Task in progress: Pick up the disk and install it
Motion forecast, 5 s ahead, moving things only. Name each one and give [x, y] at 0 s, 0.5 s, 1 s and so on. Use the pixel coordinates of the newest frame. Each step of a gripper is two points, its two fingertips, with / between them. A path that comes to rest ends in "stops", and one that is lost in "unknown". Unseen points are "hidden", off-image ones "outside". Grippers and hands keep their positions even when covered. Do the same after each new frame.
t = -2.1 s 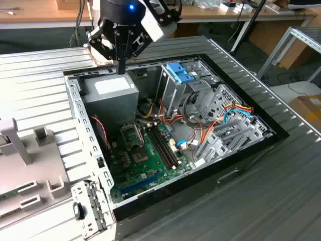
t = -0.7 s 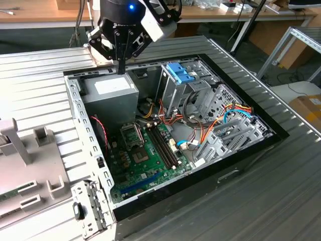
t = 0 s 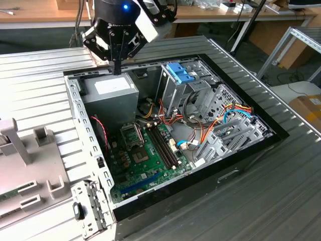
gripper: [117, 74]/[116, 74] [108, 75]/[108, 75] [97, 77]/[97, 77] [83, 79]/[83, 80] [70, 82]/[70, 82] [60, 84]/[59, 84] [45, 86]/[45, 86] [31, 89]/[31, 89] [11, 93]/[10, 93] outside outside

